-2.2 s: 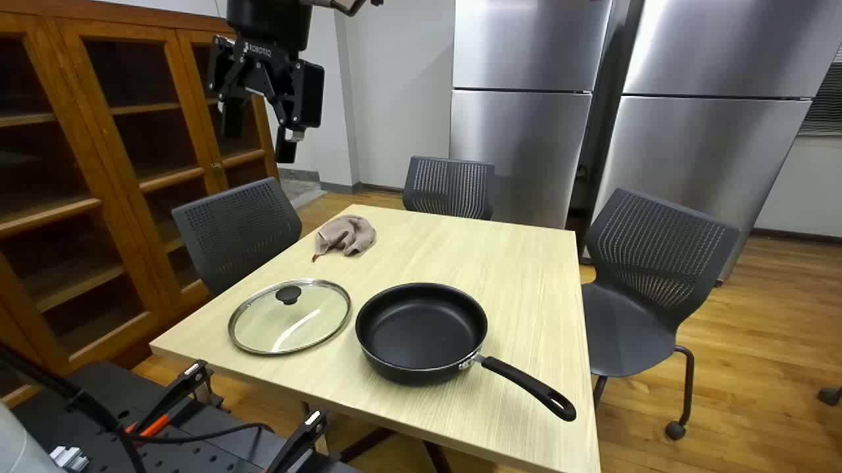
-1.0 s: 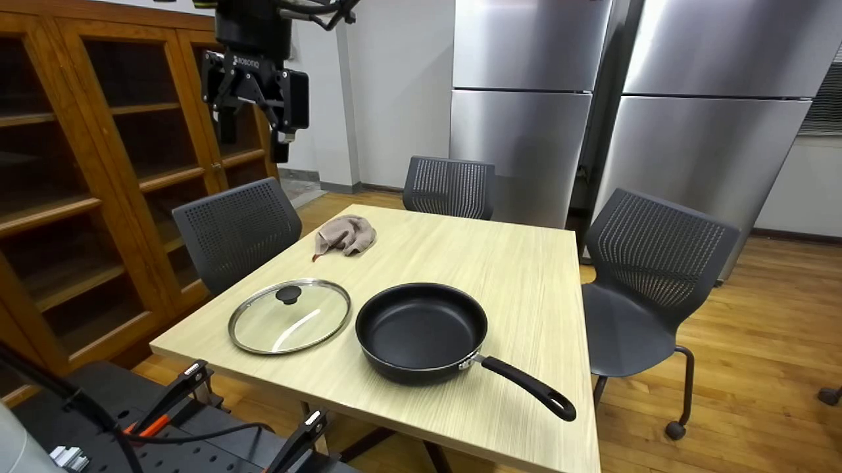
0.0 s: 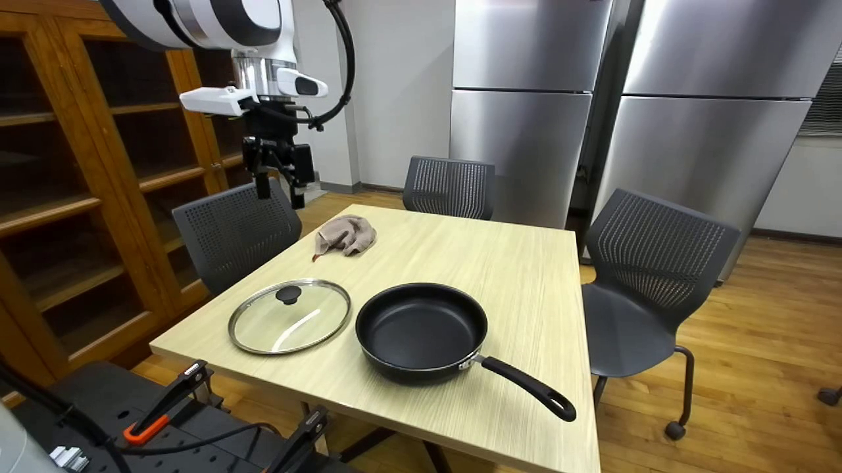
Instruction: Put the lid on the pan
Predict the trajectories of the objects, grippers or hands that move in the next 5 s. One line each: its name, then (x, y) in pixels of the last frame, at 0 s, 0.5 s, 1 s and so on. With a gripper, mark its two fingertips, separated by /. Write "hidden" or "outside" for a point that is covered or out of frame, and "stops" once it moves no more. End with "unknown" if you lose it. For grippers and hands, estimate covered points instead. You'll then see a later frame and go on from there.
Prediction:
gripper: (299, 206)/(265, 198) (302, 220)/(272, 212) (300, 224)/(269, 216) (295, 240)/(268, 234) (304, 254)/(280, 248) (307, 270)/(283, 264) (308, 272)/(285, 267) (308, 277)/(284, 271) (310, 282)/(284, 277) (311, 287)/(282, 283) (309, 294)/(277, 291)

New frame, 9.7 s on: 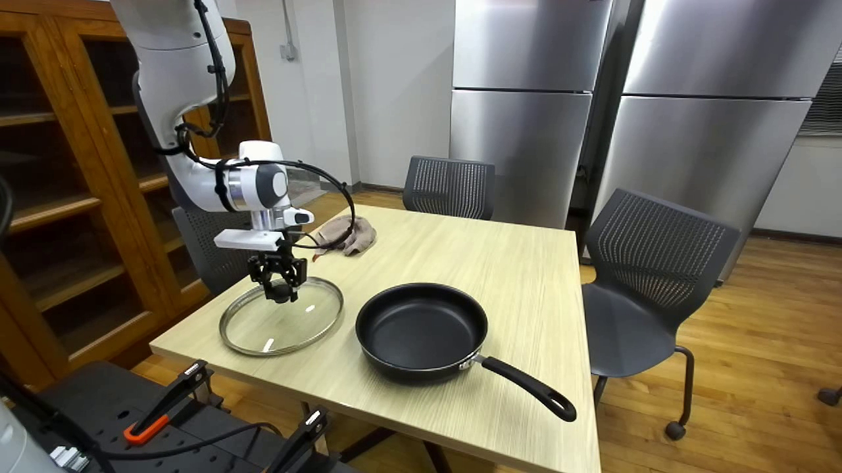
glass lid with black knob: (282, 315) (282, 299) (291, 284) (312, 274) (336, 281) (360, 288) (383, 297) (403, 308) (414, 309) (417, 314) (419, 319)
gripper: (294, 299)/(272, 298) (293, 283)/(271, 282) (301, 268)/(279, 266) (324, 258)/(302, 254) (348, 261)/(326, 255) (371, 273)/(350, 264) (395, 285)/(376, 273) (413, 295)/(396, 281) (423, 297)/(408, 283) (425, 304)/(411, 289) (426, 308)/(413, 293)

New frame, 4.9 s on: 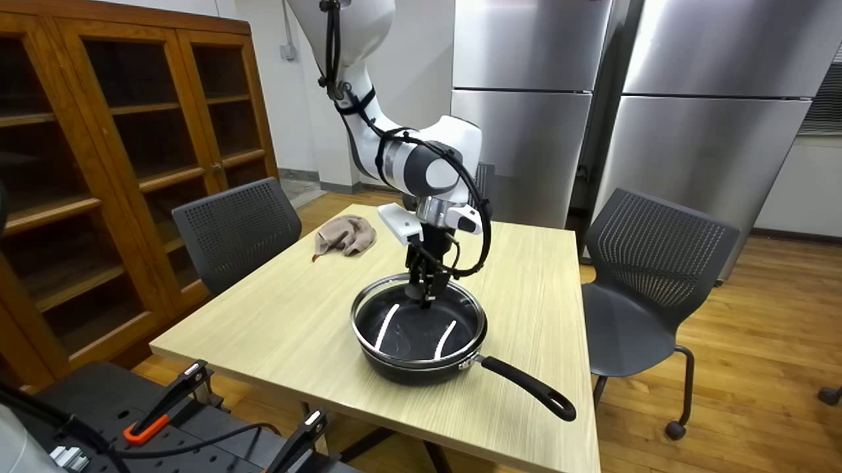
gripper: (425, 308)/(412, 293) (427, 311)/(415, 296) (426, 311)/(414, 296) (425, 312)/(413, 297) (425, 312)/(413, 297) (425, 312)/(415, 296) (425, 312)/(416, 296) (432, 303)/(419, 280) (419, 292)/(404, 271) (389, 275)/(370, 259) (364, 261)/(342, 252)

